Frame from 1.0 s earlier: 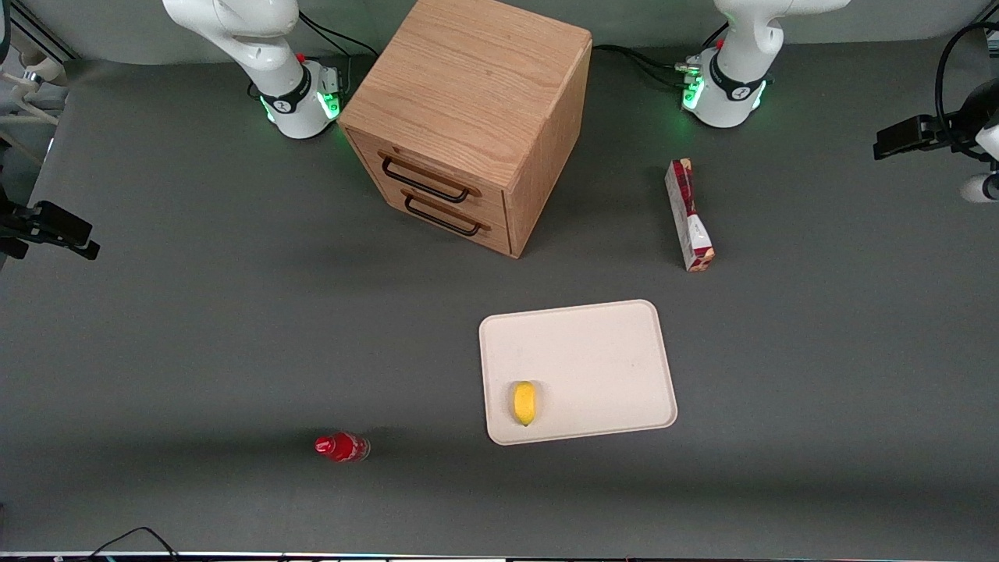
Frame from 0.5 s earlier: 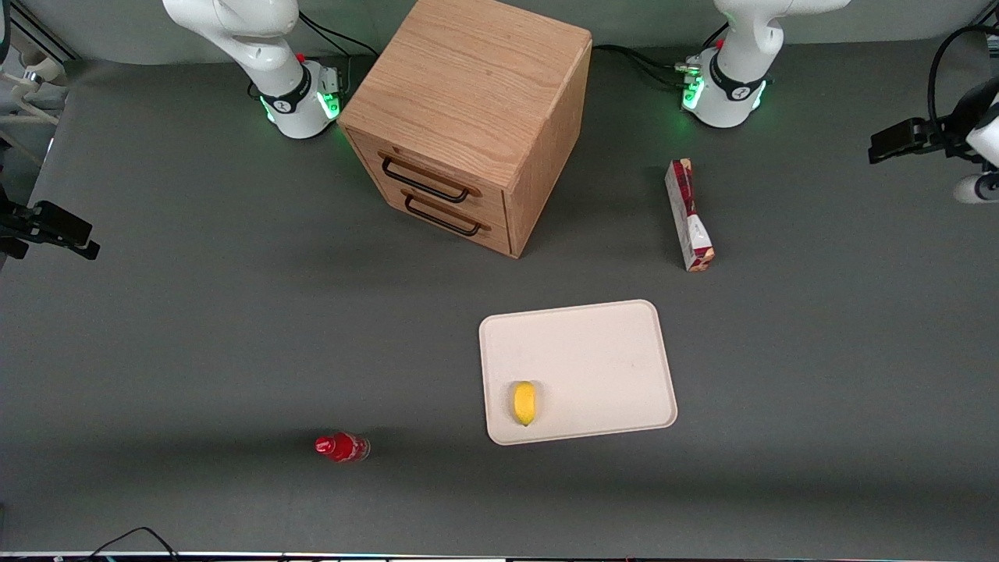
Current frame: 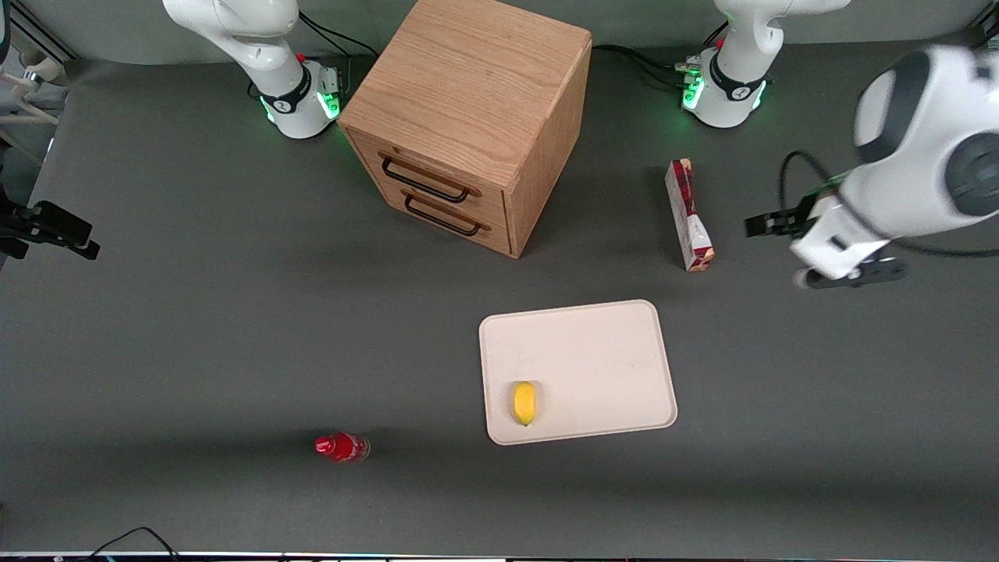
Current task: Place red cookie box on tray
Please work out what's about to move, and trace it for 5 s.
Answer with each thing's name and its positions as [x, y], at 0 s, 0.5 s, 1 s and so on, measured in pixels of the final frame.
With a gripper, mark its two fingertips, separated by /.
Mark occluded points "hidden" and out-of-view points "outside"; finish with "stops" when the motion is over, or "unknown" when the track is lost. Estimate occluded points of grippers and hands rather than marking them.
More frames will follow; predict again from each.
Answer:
red cookie box: [690, 214] [690, 214] [690, 214] [694, 215] [719, 227] [751, 257] [687, 323] [661, 354] [657, 363] stops
gripper: [757, 229]/[814, 222] [696, 231]/[741, 224] [682, 221]/[715, 215] [693, 218]/[696, 218] [713, 230]/[716, 230] [751, 261]/[754, 261] [686, 321]/[688, 321] [657, 362]/[659, 361] [645, 362]/[672, 358] [691, 345]/[741, 332] [805, 267]/[869, 254]

